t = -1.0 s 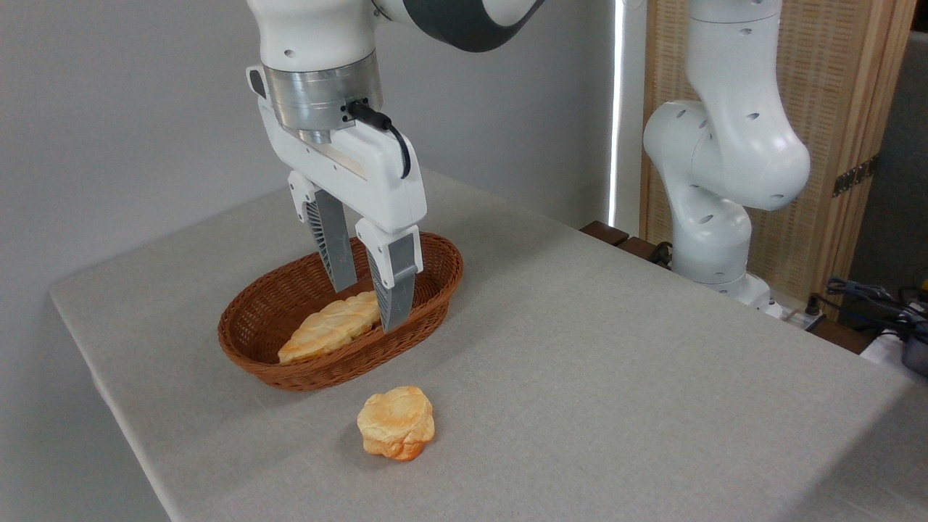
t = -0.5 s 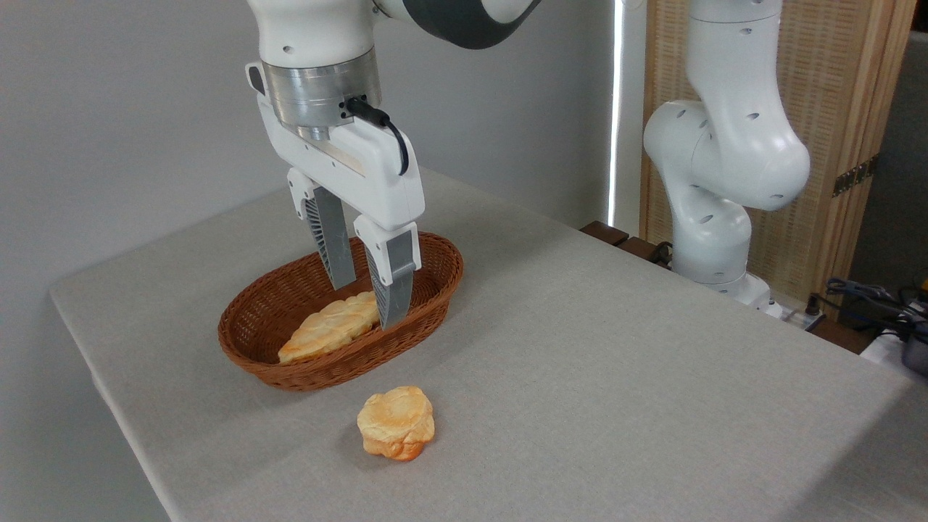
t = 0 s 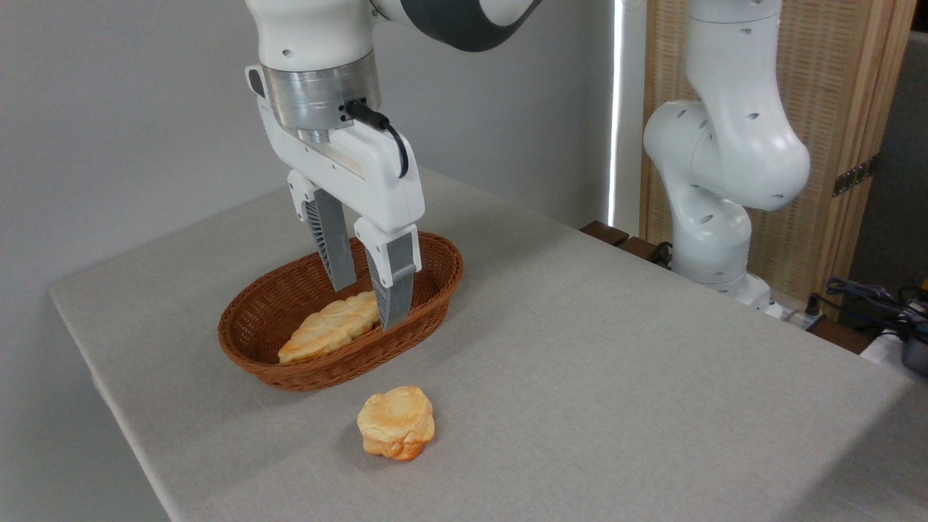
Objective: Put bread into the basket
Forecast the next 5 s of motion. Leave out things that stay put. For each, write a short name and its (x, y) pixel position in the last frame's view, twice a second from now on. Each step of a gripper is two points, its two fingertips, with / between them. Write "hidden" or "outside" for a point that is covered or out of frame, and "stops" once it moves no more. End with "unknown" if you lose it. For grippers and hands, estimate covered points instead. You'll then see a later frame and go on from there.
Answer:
robot gripper: (344, 289)/(392, 326) (344, 289)/(392, 326) (345, 289)/(393, 327) (345, 289)/(393, 328) (345, 288)/(393, 328) (345, 285)/(393, 323) (350, 293)/(399, 335) (366, 354)/(419, 396) (374, 381)/(425, 422) (380, 397)/(427, 436) (383, 407)/(421, 442)

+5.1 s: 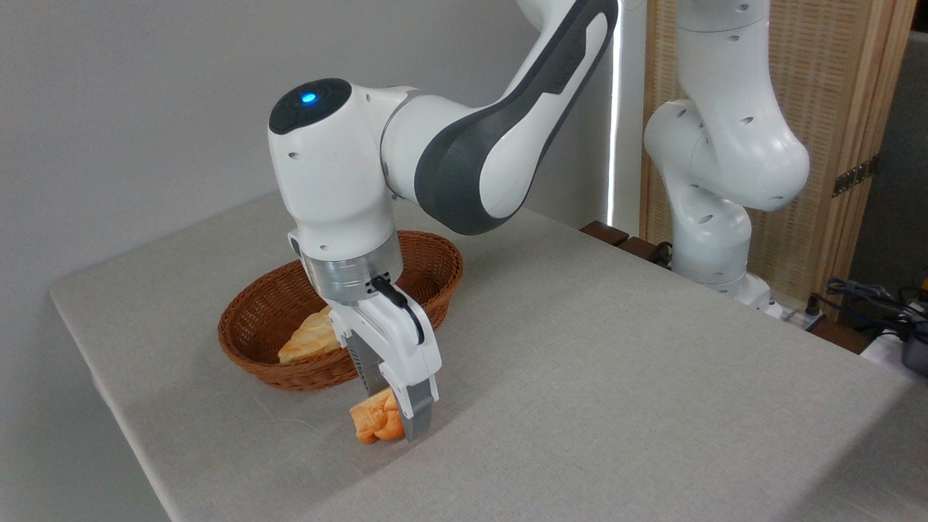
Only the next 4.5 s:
round golden bread roll: (387, 412) (387, 413) (386, 413) (351, 376) (319, 300) (306, 289) (297, 296) (294, 303) (291, 310) (290, 315)
robot gripper: (383, 407)/(418, 441) (386, 410)/(413, 436) (386, 412)/(407, 435) (348, 371)/(371, 396) (318, 293)/(340, 318) (305, 269)/(329, 295) (296, 260)/(323, 288) (310, 269)/(345, 302) (330, 282)/(374, 320) (342, 290)/(392, 331)

